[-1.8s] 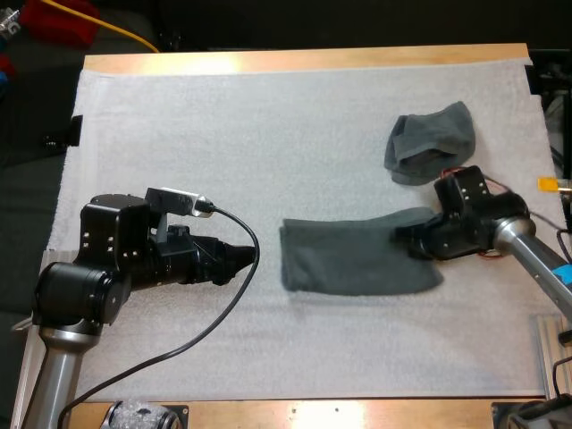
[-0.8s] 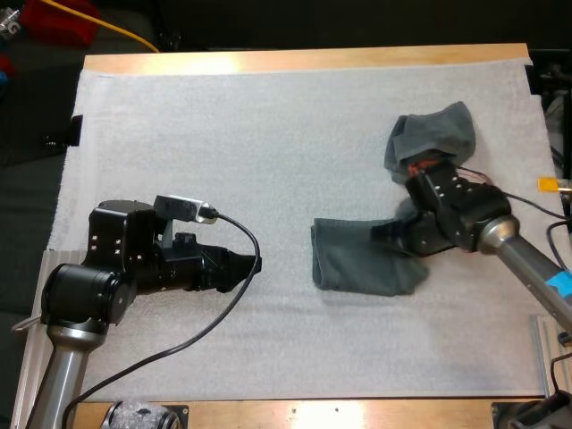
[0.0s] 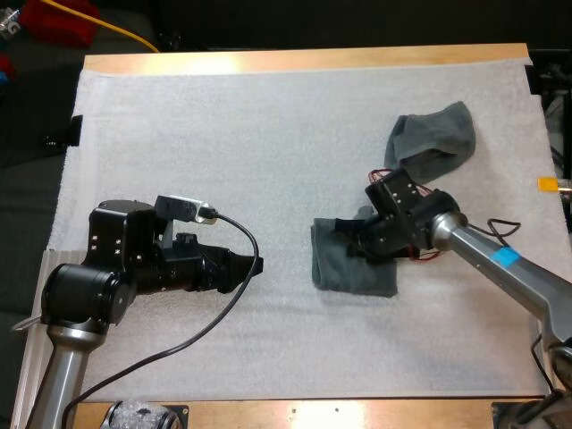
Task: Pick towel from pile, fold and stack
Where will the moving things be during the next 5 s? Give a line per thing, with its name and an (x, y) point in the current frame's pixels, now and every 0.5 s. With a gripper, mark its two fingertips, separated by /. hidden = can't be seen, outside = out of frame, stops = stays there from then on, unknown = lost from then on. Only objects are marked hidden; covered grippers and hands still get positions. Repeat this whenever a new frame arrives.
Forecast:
robot's left gripper: (236, 251)/(265, 252) (236, 251)/(265, 252) (237, 250)/(266, 252) (238, 251)/(266, 252) (238, 251)/(266, 252) (238, 248)/(267, 250) (243, 239)/(271, 240) (265, 248)/(292, 241) (299, 245)/(328, 235) (306, 261)/(335, 247) (311, 263)/(338, 247)
robot's right gripper: (350, 247)/(352, 247) (319, 256)/(352, 253) (294, 276)/(325, 271) (301, 258)/(334, 247) (339, 255)/(376, 236) (376, 259)/(416, 237) (380, 263)/(420, 240) stops

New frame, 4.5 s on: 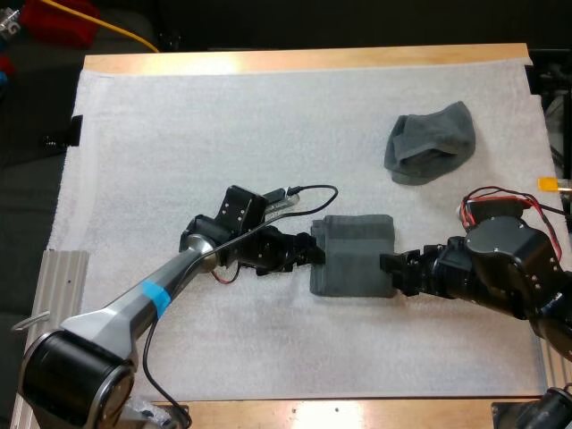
folded dark gray towel: (353, 256) (355, 256) (357, 256) (352, 258) (304, 259) (216, 247) (182, 251) (147, 254) stops
robot's left gripper: (306, 261)/(335, 247) (311, 263)/(338, 247) (337, 270)/(366, 255) (355, 271)/(367, 266) (291, 259)/(292, 259) (189, 249)/(191, 249) (137, 252)/(139, 252) (98, 241)/(139, 237) (91, 207)/(137, 197) (105, 202)/(152, 193) (125, 209)/(174, 207)
robot's right gripper: (380, 263)/(420, 240) (380, 263)/(420, 240) (380, 263)/(420, 241) (382, 267)/(422, 245) (382, 266)/(422, 244) (382, 266)/(422, 244) (380, 268)/(419, 246) (380, 268)/(419, 246) (380, 268)/(419, 245) (397, 252)/(439, 228) (473, 223)/(523, 207)

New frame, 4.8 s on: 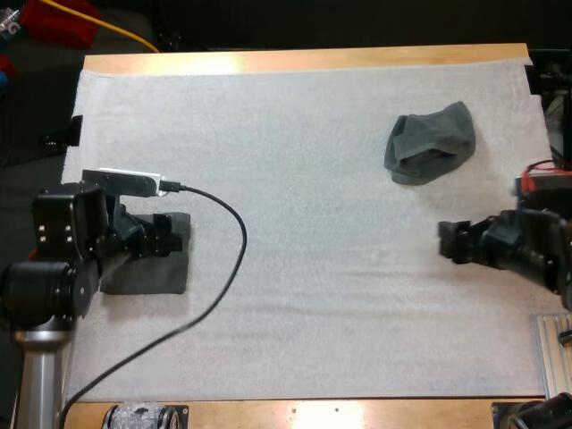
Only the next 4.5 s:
robot's left gripper: (125, 207)/(173, 203) (121, 219)/(171, 216) (105, 233)/(158, 232) (86, 295)/(142, 298) (77, 385)/(134, 391) (77, 392)/(135, 398) (76, 349)/(134, 356) (103, 322)/(155, 327) (121, 319)/(170, 323) (125, 320)/(172, 323)
robot's right gripper: (442, 230)/(489, 210) (511, 215)/(565, 205) (522, 232)/outside (547, 290)/outside (565, 362)/outside (567, 381)/outside (569, 334)/outside (538, 314)/outside (519, 304)/outside (514, 305)/(570, 291)

